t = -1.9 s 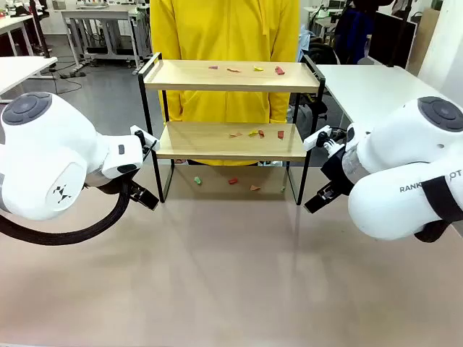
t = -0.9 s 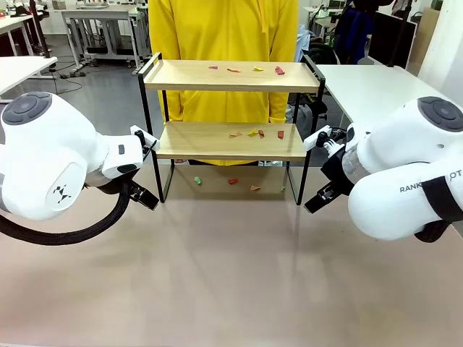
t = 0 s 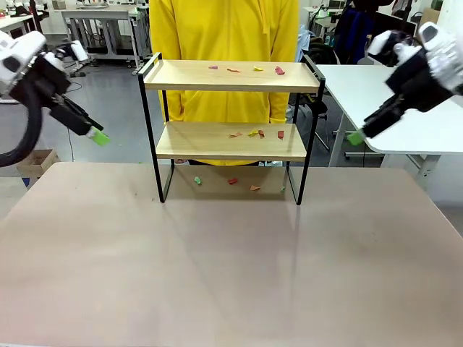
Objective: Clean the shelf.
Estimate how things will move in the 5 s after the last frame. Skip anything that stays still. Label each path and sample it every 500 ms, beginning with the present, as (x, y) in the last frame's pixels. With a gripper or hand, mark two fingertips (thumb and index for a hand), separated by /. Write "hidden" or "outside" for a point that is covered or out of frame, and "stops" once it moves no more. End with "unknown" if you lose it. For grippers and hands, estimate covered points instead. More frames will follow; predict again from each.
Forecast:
turquoise microfiber duster: hidden hidden hidden hidden hidden hidden hidden hidden (278, 147) (324, 92) (340, 76)
hand on the right: outside outside outside outside outside outside outside outside outside (338, 92)/(329, 103) (350, 79)/(342, 99)
robot's left gripper: (104, 142)/(101, 130) (102, 145)/(110, 130) (96, 134)/(105, 118) (113, 130)/(122, 120) (101, 130)/(113, 117) (102, 137)/(112, 122) (94, 133)/(104, 117) (89, 125)/(100, 112) stops
robot's right gripper: (367, 126)/(352, 141) (381, 137)/(386, 157) (383, 136)/(386, 156) (377, 104)/(381, 119) (381, 123)/(390, 140) (382, 124)/(392, 139) (384, 119)/(394, 134) (387, 114)/(397, 130) stops

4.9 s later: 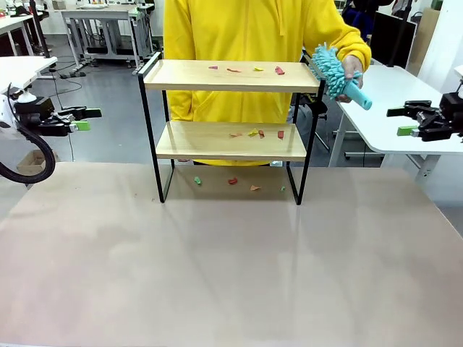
hand on the right: (349, 80)/(341, 100) (350, 77)/(343, 98) (348, 78)/(341, 99) (342, 79)/(336, 100) (340, 77)/(334, 98) (340, 77)/(334, 98) (340, 78)/(334, 98) (340, 78)/(334, 98) (340, 78)/(334, 98) (340, 77)/(335, 96) (344, 71)/(343, 89)
robot's right gripper: (387, 115)/(397, 131) (387, 115)/(397, 131) (387, 115)/(398, 130) (416, 88)/(419, 91) (413, 85)/(396, 86) (418, 84)/(400, 85) (411, 61)/(384, 59) (375, 71)/(344, 70) (372, 93)/(339, 94) (353, 103)/(346, 103) (353, 104)/(346, 104)

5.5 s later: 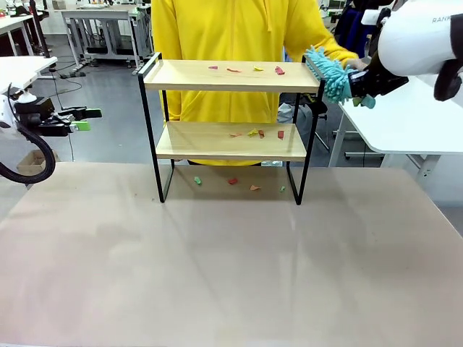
turquoise microfiber duster: (338, 78) (337, 79) (336, 80) (366, 93) (396, 140) (381, 181) (349, 222) stops
robot's right gripper: (359, 104)/(355, 104) (358, 105)/(354, 105) (358, 105)/(354, 105) (393, 110)/(388, 110) outside (460, 151)/(462, 154) (422, 180)/(426, 183) stops

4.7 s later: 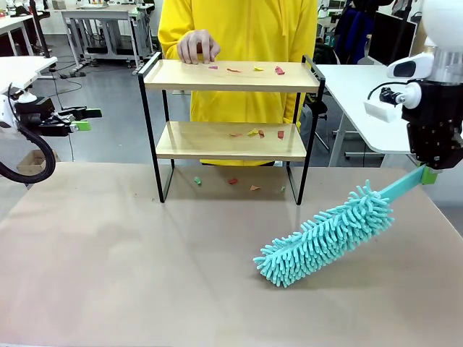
turquoise microfiber duster: (349, 222) (349, 222) (346, 221) (310, 203) (255, 184) (159, 88) (170, 50) (152, 30) (171, 28) (175, 38) (172, 50)
hand on the left: (213, 60)/(207, 63) (216, 53)/(208, 55) (215, 52)/(206, 54) (215, 59)/(207, 63) (211, 52)/(205, 54) (214, 57)/(207, 63) outside outside outside outside outside
robot's right gripper: (421, 180)/(425, 183) (421, 180)/(425, 183) (420, 180)/(424, 183) (389, 157)/(392, 161) (339, 150)/(341, 153) (243, 101)/(240, 104) (233, 74)/(227, 76) (219, 55)/(213, 58) (210, 35)/(203, 38) (179, 42)/(172, 44) (177, 55)/(169, 56)

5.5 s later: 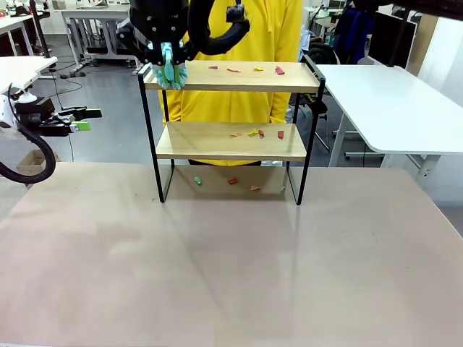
turquoise microfiber duster: (169, 63) (177, 63) (230, 64) (306, 64) (315, 60) (289, 56) (230, 89) (284, 190) (341, 237) (326, 234) (323, 235)
pink paper scrap: (213, 67) (213, 67) hidden hidden (300, 178) (300, 178) (300, 178) hidden (300, 178) stops
thin red paper scrap: (234, 70) (234, 70) (234, 70) hidden (306, 175) (306, 175) (306, 175) hidden (306, 175) stops
yellow paper scrap: (258, 69) (258, 69) (258, 69) hidden (304, 197) stops
wide red paper scrap: (279, 70) (279, 70) (279, 70) hidden (333, 187) stops
robot's right gripper: (174, 78)/(167, 78) (176, 77)/(169, 78) (243, 79)/(236, 80) (330, 83)/(322, 83) (332, 83)/(325, 83) (309, 61)/(301, 61) (276, 100)/(271, 101) (368, 178)/(367, 181) (438, 206)/(440, 211) (393, 217)/(393, 221) (392, 222)/(392, 226)

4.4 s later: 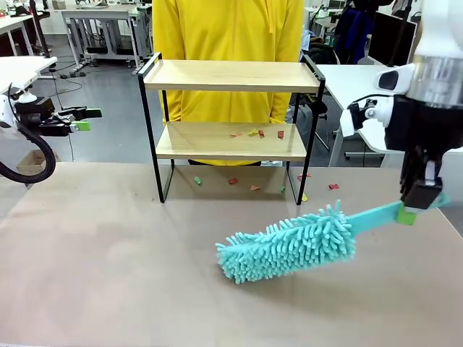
turquoise microfiber duster: (327, 234) (323, 235) (321, 236) (321, 236) (321, 236) (321, 236) (321, 236) (321, 236) (321, 236) (321, 236) (292, 211)
hand on the left: outside outside outside (207, 126)/(200, 133) (236, 123)/(235, 129) (257, 122)/(260, 126) (260, 122)/(264, 126) (262, 120)/(266, 124) (263, 114)/(268, 118) stops
robot's right gripper: (399, 218)/(400, 222) (392, 221)/(392, 226) (393, 222)/(393, 226) (393, 222)/(393, 226) (393, 222)/(393, 226) (393, 222)/(393, 226) (393, 222)/(393, 226) (393, 222)/(393, 226) (393, 222)/(393, 226) (393, 222)/(393, 226) (371, 212)/(371, 215)

